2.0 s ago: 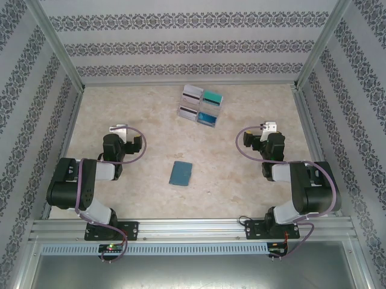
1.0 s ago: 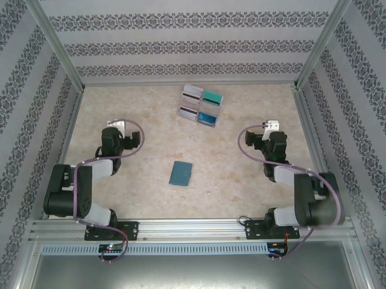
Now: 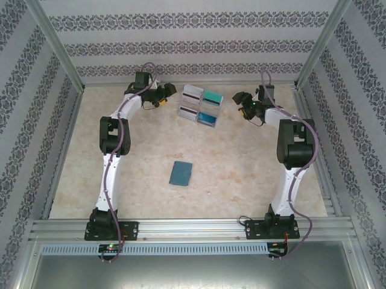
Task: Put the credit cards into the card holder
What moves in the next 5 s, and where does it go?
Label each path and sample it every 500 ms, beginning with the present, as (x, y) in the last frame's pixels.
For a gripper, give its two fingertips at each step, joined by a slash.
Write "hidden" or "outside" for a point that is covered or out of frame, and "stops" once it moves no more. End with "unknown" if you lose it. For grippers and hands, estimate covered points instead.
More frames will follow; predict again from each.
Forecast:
clear rack of credit cards: (201, 106) (203, 106) (204, 111) (207, 119) stops
teal card holder wallet: (181, 173) (181, 173) (181, 173) (181, 173) (181, 173) (181, 173) (181, 173) (180, 171) (193, 141) (189, 154) (186, 163)
robot's left gripper: (166, 100)/(175, 92) (175, 97)/(182, 90) (178, 104)/(184, 97) (178, 117)/(186, 110) (163, 111)/(173, 105) (153, 148)/(166, 145) (167, 173)/(177, 172) (168, 174)/(176, 172) (151, 155)/(161, 152) (144, 158)/(154, 153) (166, 140)/(173, 138)
robot's right gripper: (234, 100)/(239, 109) (224, 93)/(227, 99) (215, 95)/(217, 101) (209, 106)/(212, 112) (234, 86)/(239, 93) (214, 125)/(223, 127) (188, 168)/(196, 171) (187, 164)/(187, 164) (190, 136)/(190, 136) (180, 173)/(185, 165) (198, 175)/(202, 174)

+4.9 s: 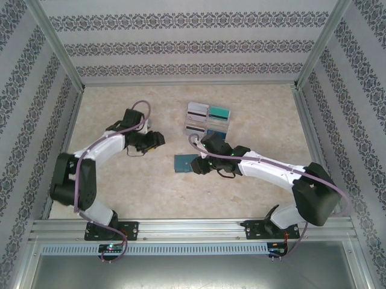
teal card holder wallet: (186, 163) (184, 164) (182, 166) (179, 172) (177, 169) (176, 162) (177, 160) (177, 160) (176, 160) (178, 158) (182, 154)
robot's left gripper: (156, 147)/(164, 144) (184, 145)/(188, 145) (176, 161)/(180, 161) (167, 162)/(170, 162) (164, 169)/(167, 168) (164, 165)/(167, 165) (168, 150)/(172, 149) (152, 142)/(156, 139) (149, 143)/(153, 140) (157, 145)/(161, 142) (159, 145)/(163, 143)
robot's right gripper: (193, 167)/(199, 164) (198, 177)/(200, 177) (191, 160)/(193, 161) (188, 169)/(190, 169) (187, 174)/(190, 174) (186, 154)/(190, 154) (180, 154)/(186, 150) (177, 159)/(182, 154) (176, 162)/(180, 156) (177, 159)/(177, 159) (183, 144)/(185, 143)

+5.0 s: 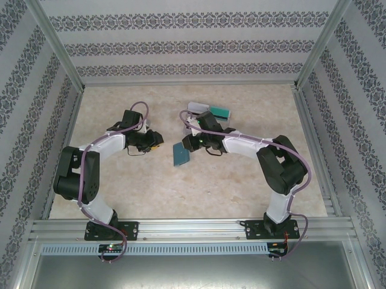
teal card holder wallet: (182, 154) (177, 149) (182, 150) (176, 140) (174, 133) (173, 128) (174, 126) (174, 140) (174, 159) stops
robot's left gripper: (159, 145)/(163, 143) (159, 144)/(165, 140) (159, 154)/(166, 148) (163, 150)/(168, 138) (169, 131)/(169, 121) (172, 130)/(170, 119) (171, 123)/(170, 119) (164, 115)/(165, 114) (165, 148)/(166, 148) (164, 148)/(165, 148) (164, 151)/(171, 148)
robot's right gripper: (183, 144)/(185, 143) (174, 129)/(175, 128) (175, 131)/(176, 131) (174, 120)/(175, 120) (172, 110)/(173, 110) (171, 104)/(171, 104) (173, 103)/(174, 103) (181, 130)/(183, 130) (191, 144)/(196, 145) (178, 150)/(182, 151) (177, 159)/(180, 160)

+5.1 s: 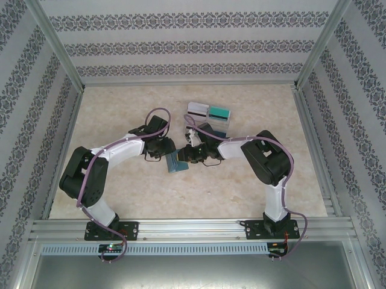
teal card holder wallet: (176, 161) (176, 161) (177, 161) (177, 161) (177, 161) (177, 161) (181, 160) (184, 159) (183, 158) stops
robot's left gripper: (165, 153)/(172, 150) (162, 152)/(170, 148) (163, 155)/(171, 151) (166, 154)/(174, 150) (171, 153)/(175, 151) (171, 151)/(171, 150) (166, 151)/(167, 151) (173, 147)/(173, 147) (168, 148)/(168, 148) (154, 160)/(160, 157) (152, 142)/(159, 140)
robot's right gripper: (177, 159)/(180, 160) (177, 159)/(180, 160) (177, 159)/(180, 160) (177, 159)/(180, 160) (177, 159)/(180, 160) (177, 159)/(180, 160) (184, 153)/(189, 155) (182, 147)/(187, 149) (179, 154)/(183, 156) (181, 157)/(186, 158) (182, 156)/(187, 158)

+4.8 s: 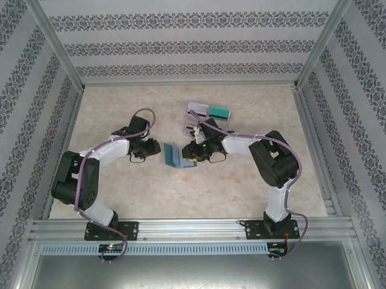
robot's left gripper: (151, 153)/(158, 151) (154, 139)/(160, 137) (152, 142)/(159, 140) (155, 148)/(161, 145) (157, 147)/(163, 144) (158, 143)/(164, 140) (157, 139)/(163, 136) (159, 136)/(165, 133) (163, 135)/(169, 132) (167, 136)/(172, 133) (168, 137)/(173, 134)
robot's right gripper: (182, 157)/(187, 159) (176, 151)/(181, 152) (169, 157)/(174, 158) (171, 156)/(175, 157) (170, 156)/(174, 158) (170, 155)/(174, 157) (169, 149)/(174, 151) (174, 145)/(179, 147) (181, 142)/(186, 144) (184, 143)/(189, 145) (172, 149)/(177, 151)

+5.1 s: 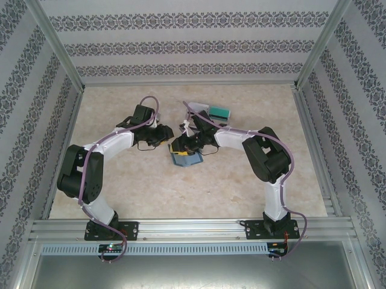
robot's left gripper: (168, 139)/(173, 137) (164, 152)/(171, 148) (160, 152)/(170, 146) (165, 152)/(172, 147) (170, 150)/(170, 150) (171, 139)/(172, 139) (170, 142)/(171, 142) (171, 141)/(171, 141) stops
robot's right gripper: (171, 151)/(176, 153) (170, 155)/(176, 156) (170, 153)/(175, 155) (170, 153)/(175, 155) (170, 151)/(175, 153) (204, 117)/(210, 118) (223, 116)/(232, 113) (222, 110)/(232, 105) (219, 114)/(228, 108) stops

